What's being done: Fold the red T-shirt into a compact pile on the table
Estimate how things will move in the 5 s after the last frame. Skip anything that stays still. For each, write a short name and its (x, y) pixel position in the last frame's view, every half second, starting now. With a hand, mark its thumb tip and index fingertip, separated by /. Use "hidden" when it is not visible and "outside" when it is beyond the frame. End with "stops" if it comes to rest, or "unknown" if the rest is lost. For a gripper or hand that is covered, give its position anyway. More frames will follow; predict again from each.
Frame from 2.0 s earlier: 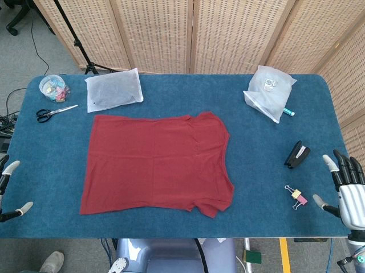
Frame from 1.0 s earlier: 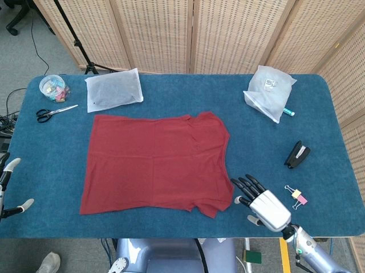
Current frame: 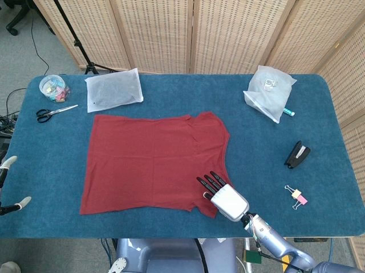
red T-shirt: (157, 164) (157, 164) (157, 164) (157, 164) (157, 164) (157, 164) (157, 164) (157, 164) (157, 164) (157, 168) (159, 180)
left robot hand: (30, 197)/(17, 156) (31, 197)/(17, 156) (32, 197)/(19, 157) (56, 208)/(55, 170) (78, 219)/(82, 196) (84, 216)/(87, 197) (87, 216)/(91, 200) (87, 211)/(90, 203) (87, 210)/(88, 208) (85, 216)/(86, 214) (79, 229)/(81, 227)
right robot hand: (218, 209)/(205, 197) (216, 207)/(205, 197) (212, 204)/(208, 199) (216, 206)/(212, 202) (217, 208)/(214, 205) (217, 207)/(215, 205) (218, 206)/(216, 203) (219, 205)/(217, 203) (220, 206)/(218, 203) (221, 213)/(219, 210) (223, 229)/(221, 226)

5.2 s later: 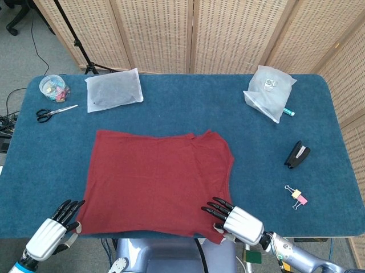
red T-shirt: (159, 184) (161, 197) (162, 207) (163, 204) (162, 193) (161, 182) (164, 179) (164, 177) stops
left robot hand: (77, 234)/(79, 232) (74, 244)/(76, 243) (72, 253)/(75, 251) (74, 241)/(76, 239) (78, 206)/(80, 204) (83, 168)/(84, 167) (91, 155)/(93, 154) (94, 155)/(98, 140) (92, 157)/(97, 132) (85, 160)/(89, 136) (94, 155)/(98, 143)
right robot hand: (224, 235)/(221, 232) (227, 253)/(225, 251) (232, 264)/(229, 262) (232, 250)/(230, 248) (230, 214)/(229, 212) (228, 177)/(227, 174) (225, 160)/(224, 156) (230, 156)/(225, 134) (244, 161)/(236, 124) (265, 179)/(258, 141) (274, 192)/(271, 152)

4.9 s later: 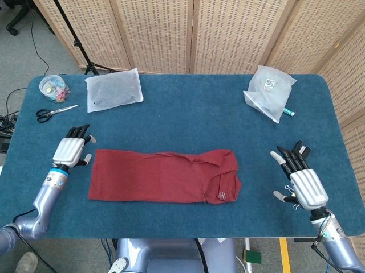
red T-shirt: (165, 176) (165, 176) (165, 176) (165, 176) (165, 176) (165, 176) (165, 176) (165, 177) (164, 177) (160, 175) (143, 171)
left robot hand: (91, 155)/(95, 142) (101, 157)/(105, 147) (103, 160)/(106, 151) (103, 161)/(106, 152) (103, 160)/(106, 153) (103, 159)/(106, 153) (104, 158)/(106, 154) (105, 158)/(107, 155) (103, 155)/(105, 154) (95, 153)/(97, 151) (78, 147)/(79, 145)

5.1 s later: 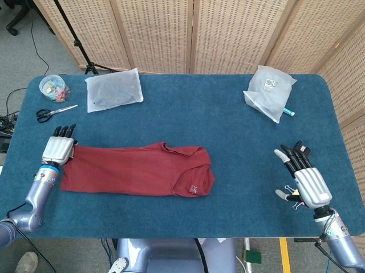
red T-shirt: (139, 169) (106, 164) (86, 162) (96, 162) (111, 162) (118, 162) stops
left robot hand: (74, 146)/(75, 144) (39, 142)/(41, 139) (19, 140)/(21, 138) (49, 137)/(51, 135) (90, 134)/(92, 132) (120, 140)/(124, 133) (125, 157)/(135, 133) (129, 156)/(138, 121) (103, 155)/(109, 125) (91, 162)/(98, 141) (95, 162)/(103, 147)

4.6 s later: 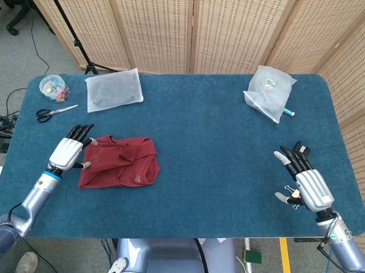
left robot hand: (90, 163)/(96, 144) (97, 162)/(104, 147) (99, 160)/(106, 151) (99, 156)/(106, 149) (119, 166)/(126, 158) (133, 178)/(147, 166) (132, 181)/(150, 162) (123, 166)/(134, 139) (129, 158)/(141, 138) (139, 158)/(152, 142) (145, 160)/(155, 149)
right robot hand: (275, 193)/(274, 152) (276, 193)/(275, 151) (276, 193)/(275, 151) (276, 193)/(275, 151) (277, 193)/(276, 152) (277, 194)/(277, 152) (277, 194)/(277, 152) (277, 194)/(276, 153) (278, 193)/(277, 152) (279, 191)/(279, 149) (280, 190)/(280, 148)

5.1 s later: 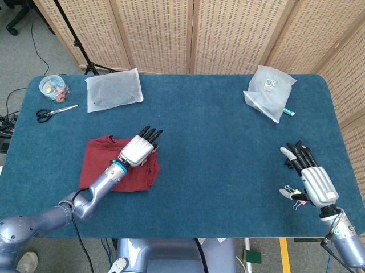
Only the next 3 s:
left robot hand: (146, 160)/(155, 151) (147, 158)/(152, 152) (145, 154)/(148, 150) (143, 144)/(146, 142) (151, 144)/(156, 140) (153, 146)/(163, 134) (145, 146)/(161, 120)

